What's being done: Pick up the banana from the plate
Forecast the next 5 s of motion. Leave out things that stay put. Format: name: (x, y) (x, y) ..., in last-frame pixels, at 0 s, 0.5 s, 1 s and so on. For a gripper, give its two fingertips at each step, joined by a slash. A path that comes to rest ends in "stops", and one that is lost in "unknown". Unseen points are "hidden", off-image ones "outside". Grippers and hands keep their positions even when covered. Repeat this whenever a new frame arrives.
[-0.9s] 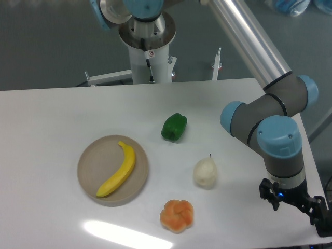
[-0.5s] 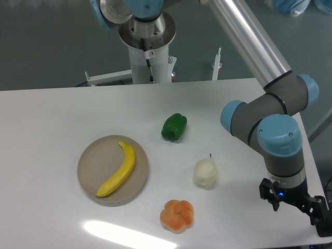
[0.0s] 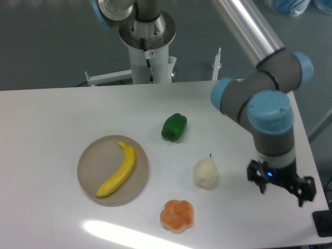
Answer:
yellow banana: (120, 172) (120, 172) (120, 172) (120, 172) (120, 172) (120, 172) (120, 172) (119, 175) (119, 176) (138, 173) (163, 169)
gripper: (306, 209)/(269, 196) (256, 169)/(220, 158) (182, 154)/(151, 144) (147, 161)/(119, 152) (139, 171)/(114, 162) (139, 174)/(114, 165) (133, 174)/(115, 167) (129, 174)/(118, 169) (129, 174)/(119, 170) (134, 171)/(125, 167) (175, 163)/(165, 159)

